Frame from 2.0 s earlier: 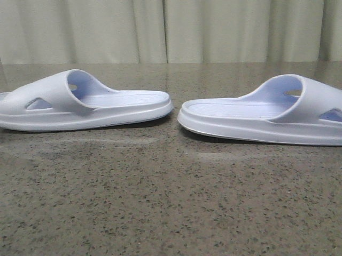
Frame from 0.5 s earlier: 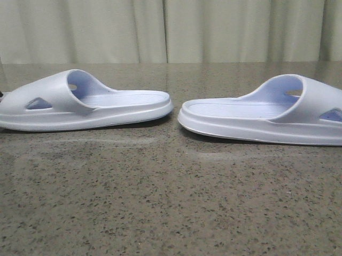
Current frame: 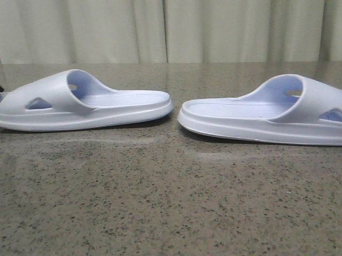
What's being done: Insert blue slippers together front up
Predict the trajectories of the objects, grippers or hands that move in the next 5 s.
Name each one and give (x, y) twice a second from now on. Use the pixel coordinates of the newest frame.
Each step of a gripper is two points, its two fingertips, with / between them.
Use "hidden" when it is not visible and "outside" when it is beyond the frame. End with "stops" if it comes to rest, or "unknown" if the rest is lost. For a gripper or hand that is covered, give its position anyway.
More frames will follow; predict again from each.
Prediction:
pale blue slipper: (79, 105) (79, 105) (79, 105) (79, 105) (79, 102) (80, 98) (80, 96) (77, 83) (75, 56) (75, 41) (75, 42)
left gripper: (4, 91)/(0, 130) (7, 93)/(1, 130) (9, 95)/(2, 130) (11, 95)/(2, 130) (10, 98)/(2, 128) (8, 102)/(2, 126) (7, 94)/(2, 115) (3, 79)/(0, 100) outside outside outside

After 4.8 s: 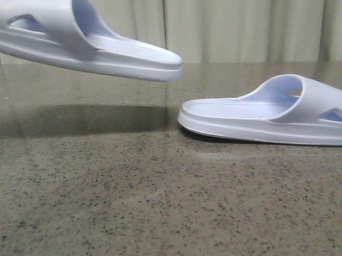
pale blue slipper: (271, 115) (271, 115) (271, 115) (271, 115) (271, 115) (271, 115) (271, 115) (271, 115) (271, 115) (267, 114) (264, 111)

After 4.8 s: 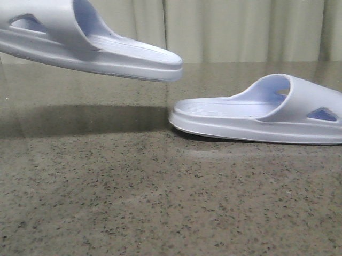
pale blue slipper: (75, 42) (76, 41) (76, 40) (77, 38) (83, 27) (95, 9) (105, 4) (112, 3) (116, 2) (113, 1) hidden
pale blue slipper: (264, 114) (264, 108) (264, 102) (271, 88) (283, 63) (288, 43) (284, 39) (268, 34) (249, 21) (236, 9) (222, 4)

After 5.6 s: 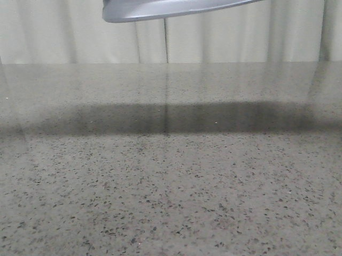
pale blue slipper: (198, 2) (188, 4) (179, 5) (176, 5) (184, 13) (181, 12) (171, 7) (182, 2) (187, 3) (191, 5) (202, 9)

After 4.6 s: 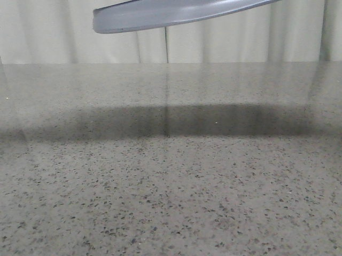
pale blue slipper: hidden (136, 1) (136, 2) hidden hidden hidden (158, 1) (158, 2) hidden hidden (155, 1)
pale blue slipper: (192, 5) (204, 10) (208, 10) (201, 8) (196, 11) (199, 12) (204, 14) (211, 12) (216, 7) (216, 3) (219, 10)

